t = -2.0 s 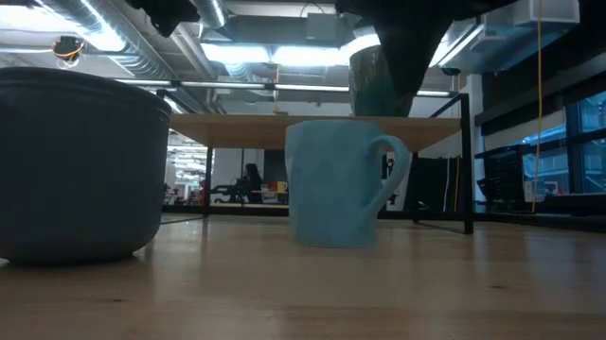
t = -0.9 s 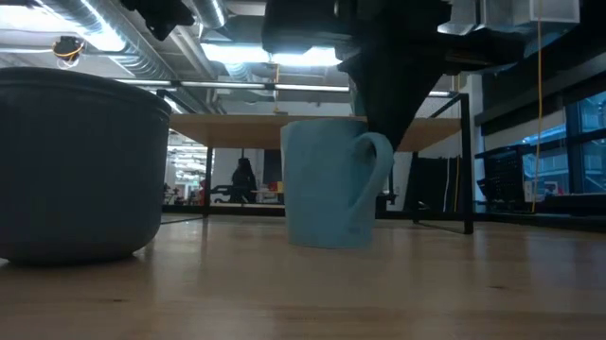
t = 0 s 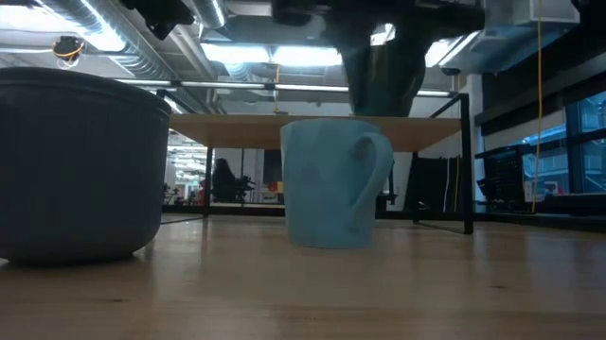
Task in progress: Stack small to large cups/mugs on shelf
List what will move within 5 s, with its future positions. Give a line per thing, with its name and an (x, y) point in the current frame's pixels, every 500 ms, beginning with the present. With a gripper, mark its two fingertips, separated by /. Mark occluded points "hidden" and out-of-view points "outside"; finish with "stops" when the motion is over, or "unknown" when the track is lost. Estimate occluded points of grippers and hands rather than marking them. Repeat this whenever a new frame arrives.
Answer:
light blue mug: (332, 181) (332, 181) (332, 181) (330, 181) (327, 180) (323, 164) (290, 72) (289, 59) (294, 60) (295, 52) (300, 37)
robot's left gripper: (194, 21)/(191, 15) (194, 21)/(191, 16) (194, 22)/(192, 17) (193, 26)/(190, 21) (193, 27)/(190, 23) (193, 27)/(190, 23) (197, 50)/(195, 45) (201, 49)/(199, 44) (198, 55)/(196, 50) (203, 65)/(201, 61) (208, 64)/(206, 59)
robot's right gripper: (364, 110)/(391, 111) (357, 122)/(384, 123) (358, 144)/(386, 144) (366, 165)/(394, 165) (357, 158)/(369, 158) (359, 151)/(364, 151) (319, 54)/(323, 56) (318, 64)/(321, 65) (318, 53)/(321, 55) (319, 49)/(322, 50) (320, 32)/(323, 34)

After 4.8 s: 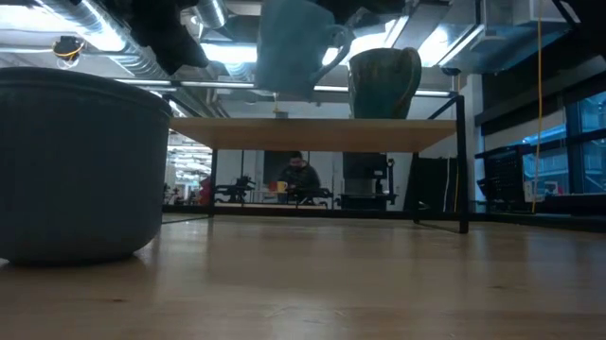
light blue mug: (295, 46) (306, 23) (303, 30) (286, 35) (289, 45) (295, 56) (300, 66) (300, 78) (299, 83) (300, 87) (303, 88)
robot's left gripper: (208, 64)/(206, 59) (207, 64)/(205, 59) (206, 63)/(205, 58) (209, 61)/(207, 56) (216, 54)/(215, 49) (240, 28)/(240, 23) (268, 69)/(268, 65) (262, 80)/(262, 76) (267, 88)/(268, 84) (268, 86)/(269, 83) (271, 92)/(271, 88)
robot's right gripper: (319, 43)/(322, 45) (327, 18)/(329, 19) (321, 28)/(323, 30) (306, 33)/(308, 34) (321, 46)/(323, 48) (318, 51)/(321, 53) (318, 62)/(321, 64) (315, 74)/(317, 76) (317, 77)/(320, 79) (316, 85)/(319, 86) (319, 85)/(322, 87)

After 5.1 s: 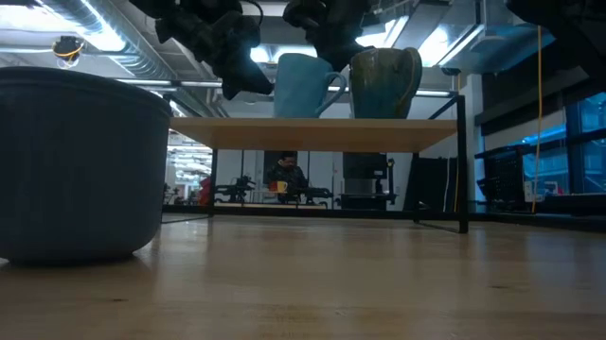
robot's left gripper: (271, 92)/(271, 88) (271, 92)/(271, 88) (269, 94)/(269, 90) (266, 92)/(266, 88) (267, 91)/(268, 87) (269, 88)/(268, 84) (268, 81)/(267, 76) stops
robot's right gripper: (319, 85)/(322, 87) (315, 83)/(321, 86) (315, 72)/(321, 75) (339, 52)/(340, 53) (338, 37)/(338, 37) (337, 49)/(337, 50) (337, 66)/(337, 66) (335, 71)/(335, 71) (336, 73)/(336, 73) (331, 72)/(331, 72) (324, 70)/(324, 70)

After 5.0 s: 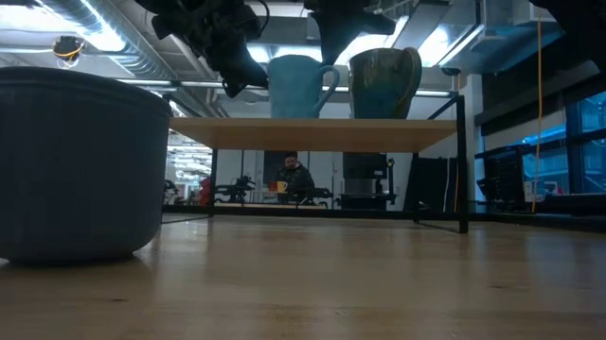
robot's left gripper: (268, 82)/(267, 78) (268, 86)/(267, 82) (269, 85)/(268, 81) (272, 83)/(271, 79) (272, 83)/(271, 79) (265, 88)/(264, 84) (241, 62)/(240, 58) (156, 49)/(153, 41) (74, 20)/(68, 4) (69, 109)/(64, 104) (144, 95)/(146, 90)
robot's right gripper: (324, 70)/(324, 70) (318, 65)/(318, 65) (319, 66)/(319, 66) (315, 64)/(315, 64) (314, 63)/(314, 63) (315, 62)/(318, 63) (318, 46)/(330, 52) outside outside/(357, 7) outside outside

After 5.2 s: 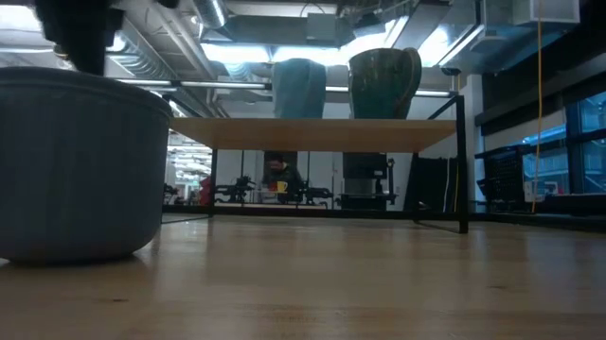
gray ribbed mug: (68, 166) (68, 166) (79, 166) (96, 155) (117, 138) (137, 120) (142, 138) (134, 179) stops
robot's left gripper: (97, 86)/(98, 80) (56, 121)/(58, 112) (91, 123)/(94, 113) (98, 145)/(101, 139) (88, 158)/(91, 157) (119, 145)/(121, 144) (135, 129)/(140, 128) (125, 131)/(130, 129) (121, 115)/(126, 113) (132, 126)/(139, 122) (125, 140)/(134, 135)

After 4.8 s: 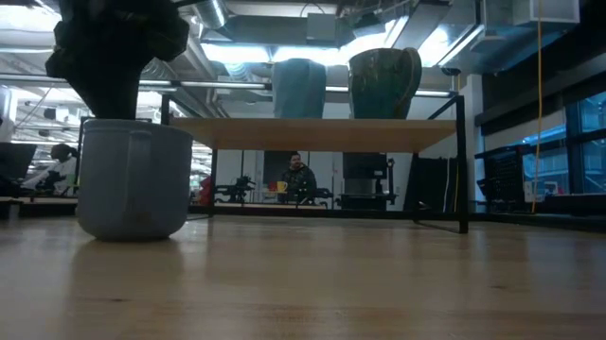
gray ribbed mug: (134, 179) (138, 168) (128, 176) (125, 178) (121, 178) (119, 152) (177, 55) (218, 71) (229, 77) (236, 81) (235, 84)
robot's left gripper: (120, 137)/(130, 133) (121, 149)/(130, 145) (128, 141)/(137, 136) (132, 151)/(138, 147) (131, 157)/(131, 154) (135, 151)/(136, 151) (181, 39)/(182, 39) (219, 66)/(219, 66) (224, 73)/(224, 73) (231, 85)/(231, 85) (225, 84)/(225, 83)

